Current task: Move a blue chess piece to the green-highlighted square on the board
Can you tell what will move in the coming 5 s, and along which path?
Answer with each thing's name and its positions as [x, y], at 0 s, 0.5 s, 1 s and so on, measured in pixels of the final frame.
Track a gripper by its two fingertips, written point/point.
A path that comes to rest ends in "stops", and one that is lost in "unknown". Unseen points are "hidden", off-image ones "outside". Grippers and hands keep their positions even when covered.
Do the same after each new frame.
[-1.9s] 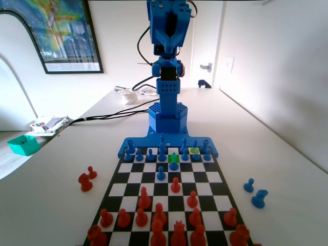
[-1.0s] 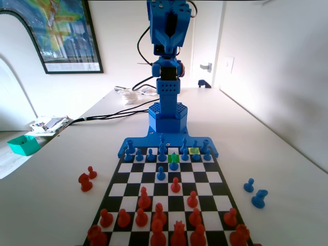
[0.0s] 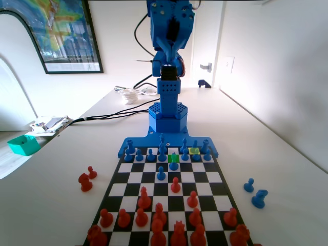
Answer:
gripper: [168, 77]/[168, 77] [176, 105]/[176, 105] [185, 130]/[185, 130] [191, 141]/[195, 141] [190, 143]/[195, 143] [188, 145]/[193, 145] [188, 148]/[194, 148] [190, 151]/[196, 151] [190, 151]/[195, 151] [191, 152]/[192, 152] [190, 151]/[191, 151]

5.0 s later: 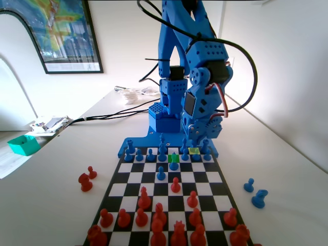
blue chess knight: [194, 147] [195, 144] [194, 139] [181, 144] [176, 148] [174, 152] stops
gripper: [190, 151]/[191, 151] [191, 149]/[192, 149] [192, 142]/[193, 142] [175, 148]/[176, 148] [173, 152]/[174, 152] [172, 154]/[173, 154] [172, 156]/[172, 156] [172, 157]/[174, 157] [172, 154]/[176, 154] [173, 137]/[176, 137] [181, 97]/[181, 97]

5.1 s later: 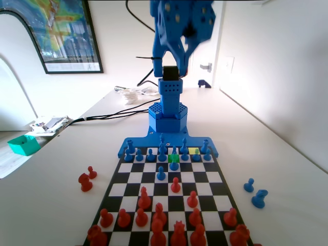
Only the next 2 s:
gripper: [179, 87]/[179, 87] [168, 71]/[168, 71] [167, 69]/[167, 69] [165, 63]/[168, 63] [165, 63]/[169, 63]

